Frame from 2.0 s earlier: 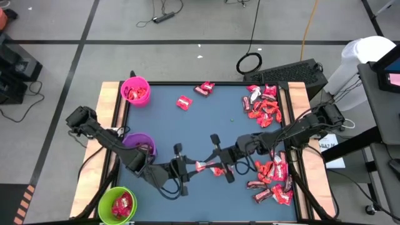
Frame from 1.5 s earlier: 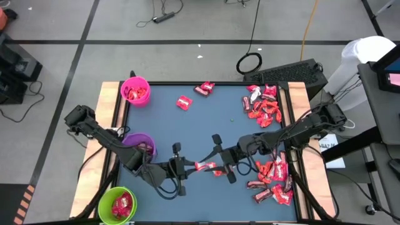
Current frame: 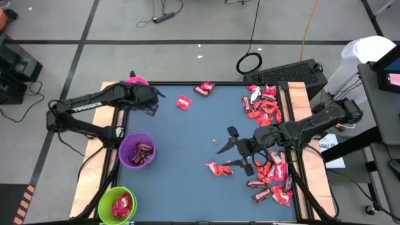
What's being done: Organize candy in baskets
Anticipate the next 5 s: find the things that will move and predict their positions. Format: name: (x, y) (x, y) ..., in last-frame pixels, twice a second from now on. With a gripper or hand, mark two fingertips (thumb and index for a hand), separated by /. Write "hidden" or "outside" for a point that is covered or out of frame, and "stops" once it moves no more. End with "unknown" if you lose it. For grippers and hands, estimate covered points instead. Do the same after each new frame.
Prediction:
robot's left gripper: (141, 100)/(143, 100) (138, 96)/(139, 96) (135, 94)/(136, 94) (134, 94)/(135, 94) (135, 90)/(137, 91) (136, 87)/(138, 87) (134, 81)/(141, 85) (158, 91)/(164, 97) (182, 118)/(186, 125) (203, 142)/(204, 150) (212, 160)/(212, 168)
robot's right gripper: (221, 165)/(217, 154) (218, 165)/(214, 154) (214, 168)/(210, 157) (207, 169)/(203, 158) (209, 168)/(206, 157) (207, 157)/(205, 146) (208, 155)/(206, 145) (221, 154)/(218, 144) (229, 152)/(227, 142) (234, 157)/(232, 147) (236, 164)/(233, 154)

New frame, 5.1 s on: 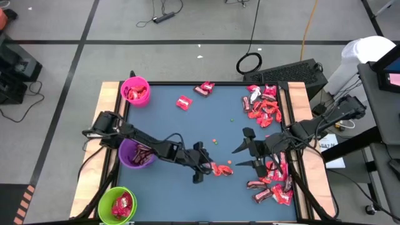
orange wrapped candy: (214, 168) (215, 169) (217, 170) (217, 171) (217, 170) (215, 169) (199, 145) (180, 114) hidden hidden hidden
robot's left gripper: (212, 161)/(212, 169) (217, 165)/(215, 173) (215, 167)/(214, 173) (213, 167)/(212, 172) (212, 174)/(212, 175) (213, 169)/(213, 169) (198, 143)/(198, 144) (178, 114)/(178, 114) (153, 91)/(153, 91) (135, 83)/(136, 83) (130, 86)/(131, 87)

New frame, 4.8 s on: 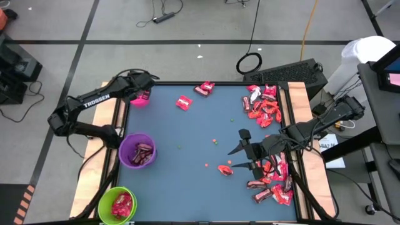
orange wrapped candy: (225, 170) (225, 170) (225, 170) (225, 170) (225, 170) (225, 170) (225, 170) (225, 170) (226, 170) (224, 166) (218, 156)
robot's left gripper: (130, 86)/(131, 86) (134, 88)/(134, 88) (136, 86)/(143, 90) (158, 89)/(166, 94) (183, 109)/(188, 117) (204, 137)/(207, 147) (217, 157)/(217, 167) (221, 161)/(222, 170) (222, 167)/(222, 170) (222, 167)/(222, 169) (216, 160)/(216, 161)

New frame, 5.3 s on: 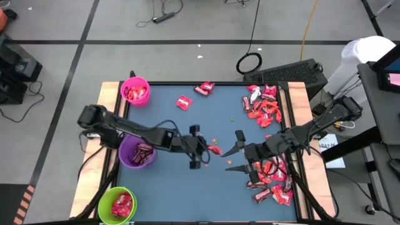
orange wrapped candy: (214, 149) (197, 128) (186, 110) (159, 90) hidden hidden hidden hidden (132, 92) stops
robot's left gripper: (210, 148)/(210, 149) (193, 127)/(193, 128) (181, 110)/(181, 111) (154, 92)/(154, 92) (137, 85)/(138, 85) (131, 85)/(135, 86) (139, 87)/(146, 91) (153, 99)/(158, 104) (162, 109)/(164, 117) (164, 113)/(165, 121) (164, 118)/(165, 126)
robot's right gripper: (225, 169)/(221, 158) (225, 169)/(221, 157) (225, 169)/(221, 158) (225, 169)/(221, 157) (225, 168)/(221, 157) (225, 169)/(221, 157) (225, 169)/(221, 157) (220, 154)/(220, 142) (220, 130)/(223, 121) (218, 119)/(222, 111) (223, 107)/(229, 101)

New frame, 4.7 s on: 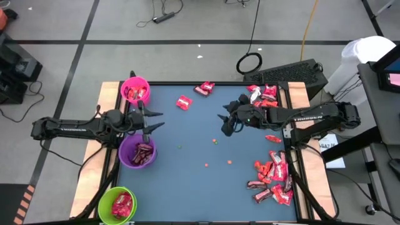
brown candy bar: hidden hidden hidden hidden hidden hidden (191, 109) (186, 112) (184, 115) (183, 116) (166, 124)
robot's left gripper: (164, 115)/(165, 124) (163, 114)/(165, 122) (163, 112)/(165, 121) (163, 112)/(165, 120) (163, 112)/(165, 120) (163, 111)/(165, 120) (169, 112)/(172, 122) (177, 111)/(180, 120) (184, 110)/(187, 119) (187, 116)/(187, 118) (173, 122)/(174, 125)
robot's right gripper: (218, 115)/(223, 107) (231, 103)/(237, 96) (244, 104)/(250, 99) (246, 109)/(252, 105) (246, 108)/(246, 108) (215, 107)/(215, 107) (193, 112)/(193, 112) (187, 115)/(187, 115) (186, 119)/(186, 119) (187, 122)/(187, 117) (203, 129)/(204, 120)

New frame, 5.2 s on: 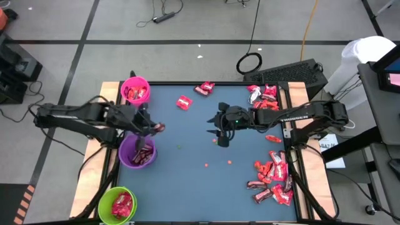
brown candy bar: (159, 128) (141, 134) hidden (144, 149) stops
human hand: outside outside outside outside outside outside outside (177, 218)/(177, 205) (179, 212)/(179, 199) (182, 210)/(181, 196) (184, 209)/(182, 196)
robot's left gripper: (162, 128)/(162, 131) (141, 136)/(141, 137) (141, 139)/(141, 142) (144, 137)/(146, 144) (167, 110)/(169, 119) (188, 101)/(190, 110) (196, 89)/(198, 97) (199, 87)/(200, 93) (197, 86)/(197, 93) (199, 88)/(198, 95) (200, 90)/(199, 93)
robot's right gripper: (207, 131)/(208, 123) (209, 131)/(210, 124) (209, 130)/(210, 124) (209, 130)/(209, 124) (211, 132)/(211, 125) (215, 132)/(215, 126) stops

